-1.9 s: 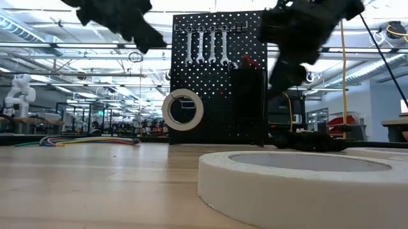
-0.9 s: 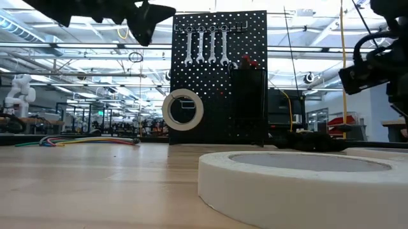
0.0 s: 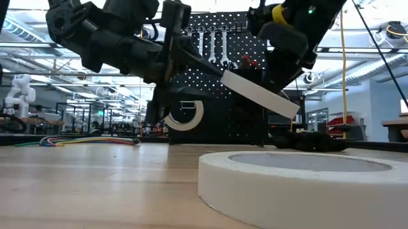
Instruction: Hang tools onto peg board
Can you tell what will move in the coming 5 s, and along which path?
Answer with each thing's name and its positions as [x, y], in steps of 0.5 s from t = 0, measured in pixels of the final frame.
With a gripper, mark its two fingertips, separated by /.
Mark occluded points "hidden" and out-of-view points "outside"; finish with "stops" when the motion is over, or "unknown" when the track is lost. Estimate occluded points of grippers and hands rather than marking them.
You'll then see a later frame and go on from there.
masking tape roll: [260, 94] [252, 96] [244, 99] [237, 102] [214, 100] [192, 98] [175, 98] [176, 105] [177, 108] stops
robot's left gripper: [216, 98]/[223, 76] [220, 91]/[226, 70] [218, 99]/[224, 80] [218, 99]/[220, 93] [205, 87]/[206, 82] [160, 82]/[160, 80] [162, 95]/[162, 94] [162, 102]/[163, 101] [157, 106]/[160, 105] [156, 85]/[159, 85] [178, 72]/[178, 72]
robot's right gripper: [259, 98]/[261, 98] [258, 99]/[260, 99] [243, 95]/[246, 95] [243, 95]/[248, 94] [262, 46]/[269, 52] [273, 45]/[279, 49] [272, 45]/[279, 49] [270, 44]/[277, 48] [269, 43]/[277, 48] [269, 43]/[276, 48] [266, 47]/[274, 50]

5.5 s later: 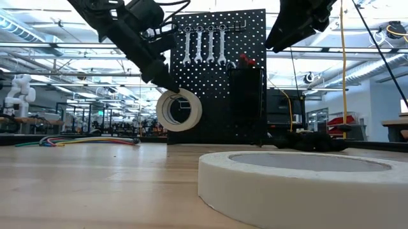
masking tape roll: [317, 192] [317, 192] [317, 192] [317, 192] [317, 192] [317, 191] [221, 123] [187, 104] [185, 105] [180, 102] [175, 98]
robot's left gripper: [179, 92]/[179, 92] [178, 97]/[178, 97] [181, 90]/[181, 90] [171, 49]/[171, 49] [143, 20]/[143, 20] [158, 35]/[157, 32] [165, 83]/[168, 65] [164, 98]/[171, 79] [162, 100]/[169, 80] [154, 95]/[158, 79] [158, 83]/[159, 73]
robot's right gripper: [266, 47]/[274, 50] [266, 47]/[274, 50] [265, 46]/[273, 50] [261, 39]/[265, 54] [292, 130]/[274, 133] [285, 180]/[280, 173] [212, 112]/[215, 110] [193, 102]/[196, 101] [189, 102]/[192, 100] [186, 98]/[189, 97] [200, 70]/[203, 68]

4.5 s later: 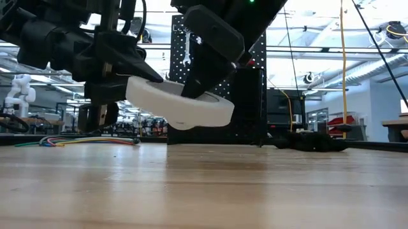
masking tape roll: [180, 102] [175, 98] [171, 79] [174, 84] [174, 104] [180, 107] [180, 110] stops
robot's left gripper: [154, 95]/[158, 79] [158, 83]/[159, 73] [160, 64]/[159, 62] [160, 78]/[159, 76] [164, 97]/[163, 96] [166, 103]/[166, 101] [157, 92]/[159, 90] [177, 76]/[177, 76] [182, 92]/[182, 92] [183, 76]/[183, 76] [169, 37]/[169, 37]
robot's right gripper: [186, 98]/[189, 97] [200, 70]/[203, 68] [220, 34]/[221, 46] [213, 26]/[216, 38] [213, 32]/[216, 42] [218, 45]/[221, 55] [225, 53]/[227, 63] [225, 55]/[228, 64] [225, 56]/[228, 64] [228, 53]/[230, 64] [258, 2]/[250, 29]

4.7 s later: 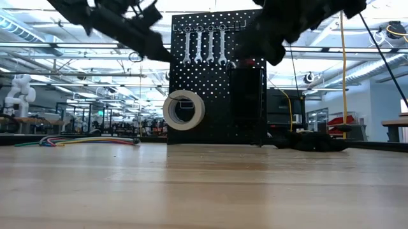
masking tape roll: hidden hidden hidden hidden hidden [276, 46] [223, 41] [228, 50] [239, 56] [242, 67] [238, 74]
robot's left gripper: [179, 63]/[179, 63] [160, 30]/[160, 30] [141, 22]/[141, 22] [156, 20]/[156, 20] [158, 25]/[158, 23] [166, 57]/[168, 39] [191, 66]/[195, 46] [196, 70]/[200, 52] [199, 76]/[204, 56] [203, 78]/[208, 60] [204, 72]/[209, 53]
robot's right gripper: [235, 42]/[233, 56] [284, 28]/[274, 56] outside/[404, 93] outside outside [246, 47]/[247, 48] [220, 54]/[221, 55] [227, 56]/[228, 57] [231, 66]/[231, 66] [234, 75]/[234, 76] [229, 82]/[229, 83]

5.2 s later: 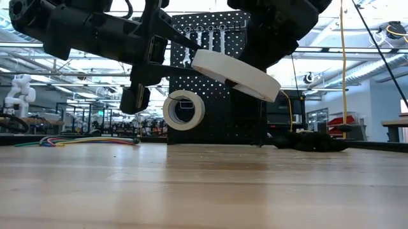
masking tape roll: [236, 75] [230, 81] [225, 87] [216, 110] [191, 101] [178, 91] [175, 100] [178, 107] [179, 110] stops
robot's left gripper: [204, 72]/[209, 53] [200, 83]/[205, 65] [198, 87]/[204, 70] [195, 103]/[198, 96] [171, 87]/[171, 84] [164, 85]/[164, 82] [163, 100]/[164, 98] [161, 107]/[164, 102] [156, 109]/[158, 105] [145, 74]/[147, 69] [159, 61]/[160, 55]
robot's right gripper: [227, 83]/[228, 84] [222, 82]/[222, 82] [223, 82]/[223, 82] [228, 59]/[231, 61] [270, 37]/[270, 40] [259, 57]/[260, 59] [248, 53]/[250, 55] [248, 51]/[250, 55] [254, 58]/[255, 62] [259, 64]/[260, 67] [258, 62]/[259, 65]

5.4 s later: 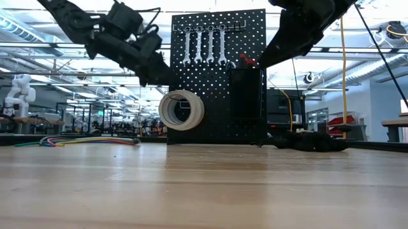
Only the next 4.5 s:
masking tape roll: [182, 110] [183, 110] [183, 110] [183, 110] [183, 110] [183, 110] [191, 109] stops
masking tape roll: [178, 111] [182, 110] [182, 110] [182, 110] [182, 110] [182, 110] [191, 109] stops
robot's left gripper: [178, 83]/[180, 79] [176, 92]/[179, 90] [172, 71]/[176, 69] [161, 72]/[164, 69] [165, 81]/[167, 80] [176, 83]/[176, 83] [179, 86]/[179, 86] [161, 71]/[161, 71] [152, 35]/[152, 35] [138, 7]/[138, 7]
robot's right gripper: [259, 63]/[260, 66] [259, 63]/[260, 66] [259, 58]/[260, 62] [263, 52]/[263, 56] [264, 55]/[264, 58] [264, 54]/[264, 58] [264, 54]/[265, 58] [283, 51]/[282, 53] [300, 6]/[296, 17] [309, 7]/[309, 7]

